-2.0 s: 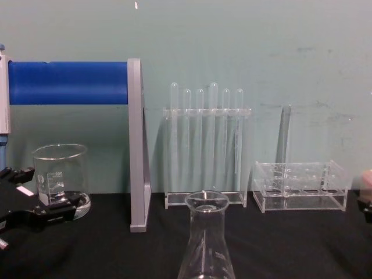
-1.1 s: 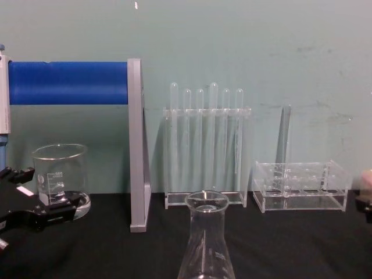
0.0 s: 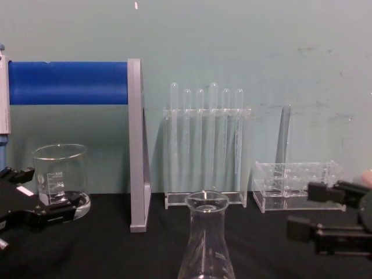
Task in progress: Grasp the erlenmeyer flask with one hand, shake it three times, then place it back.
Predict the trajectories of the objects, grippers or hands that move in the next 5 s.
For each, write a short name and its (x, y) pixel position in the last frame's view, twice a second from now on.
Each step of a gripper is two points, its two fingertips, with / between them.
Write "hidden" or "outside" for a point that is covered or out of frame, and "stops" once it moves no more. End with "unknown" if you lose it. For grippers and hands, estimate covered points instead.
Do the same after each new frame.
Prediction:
glass erlenmeyer flask: (207, 251) (207, 251) (207, 251) (207, 251) (207, 251) (207, 251) (207, 251) (207, 251) (205, 245) (200, 228) (245, 205)
robot's right gripper: (287, 224)/(307, 190) (246, 238)/(266, 202) (208, 231)/(232, 200) (189, 231)/(216, 201) (187, 234)/(214, 205) (186, 235)/(213, 206) (186, 235)/(213, 206) (189, 230)/(209, 209) (194, 225)/(206, 212) (185, 204)/(199, 194) (230, 130)/(248, 124)

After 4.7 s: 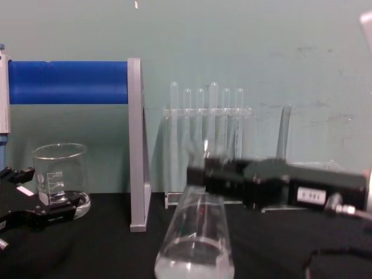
glass erlenmeyer flask: (198, 221) (277, 194) (329, 173) (273, 179) (217, 186) (205, 188) (343, 177) (307, 178) (211, 180) (244, 173) (371, 164)
robot's right gripper: (191, 169)/(206, 161) (269, 119)/(288, 114) (342, 120)/(365, 118) (281, 120)/(304, 117) (128, 141)/(153, 131) (188, 132)/(211, 125) (353, 127)/outside (311, 125)/(334, 121) (172, 131)/(195, 123) (231, 117)/(253, 112) (369, 116)/outside

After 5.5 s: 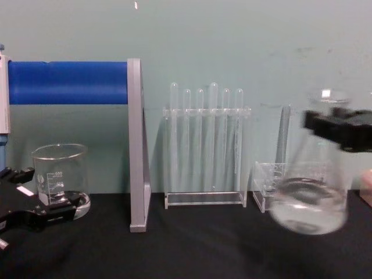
glass erlenmeyer flask: (314, 169) (321, 167) (328, 165) (348, 164) (332, 168) (253, 175) (227, 180) (228, 191) (229, 214) (229, 234) (225, 241)
robot's right gripper: (308, 118)/(331, 114) (167, 133)/(189, 126) (230, 119)/(252, 114) outside (340, 118)/(363, 115) (232, 126)/(253, 121) (218, 128)/(238, 122) (218, 139)/(237, 133) (221, 169)/(238, 160) (215, 197)/(232, 186) (214, 204)/(230, 193)

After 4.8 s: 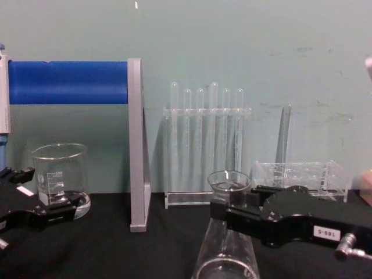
glass erlenmeyer flask: (226, 240) (224, 242) (221, 244) (218, 247) stops
robot's right gripper: (215, 204)/(231, 192) (212, 205)/(228, 194) (207, 211)/(223, 199) (204, 215)/(220, 204) (203, 218)/(219, 207) (204, 219)/(220, 208) (204, 220)/(220, 208) (196, 227)/(227, 205) (194, 228)/(230, 203) (196, 230)/(231, 206) (202, 238)/(237, 212)

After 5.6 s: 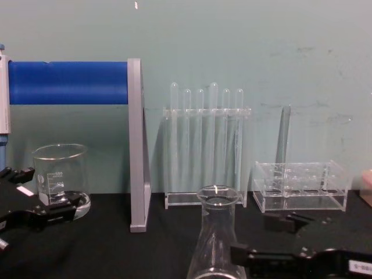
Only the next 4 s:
robot's right gripper: (233, 249)/(267, 219) (272, 217)/(309, 196) (277, 186)/(318, 174) (287, 186)/(332, 179) (291, 208)/(336, 201) (292, 212)/(336, 205) stops

